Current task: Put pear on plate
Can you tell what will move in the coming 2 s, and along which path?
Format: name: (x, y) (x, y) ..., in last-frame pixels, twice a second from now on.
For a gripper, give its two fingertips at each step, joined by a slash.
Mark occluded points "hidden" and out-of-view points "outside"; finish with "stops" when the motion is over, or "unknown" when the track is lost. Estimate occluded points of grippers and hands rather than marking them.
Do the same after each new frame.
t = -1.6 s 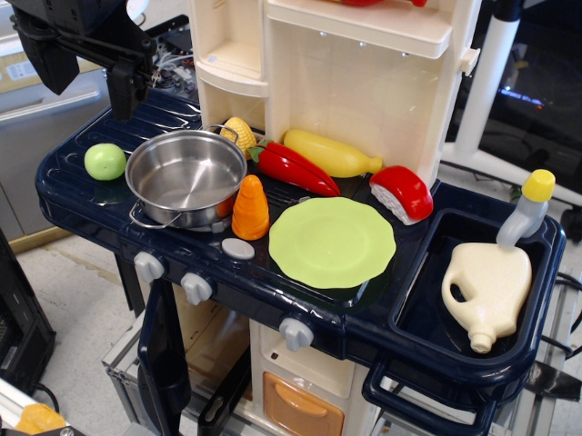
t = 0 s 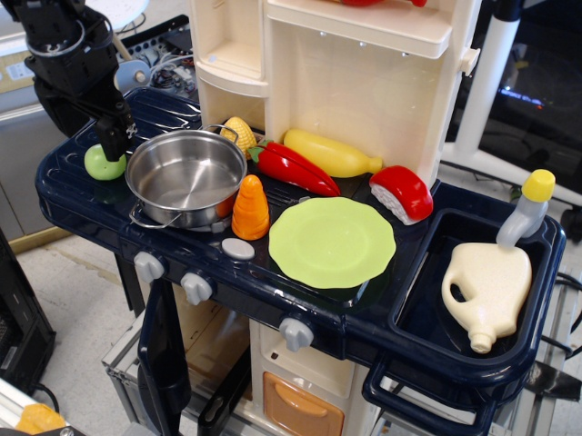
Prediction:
green toy pear: (105, 162) (104, 161) (102, 161) (88, 130) (75, 99)
black robot gripper: (70, 135)/(114, 161) (75, 151)/(118, 173) (77, 160)/(117, 179) (65, 130)/(107, 151) (52, 99)/(98, 123)

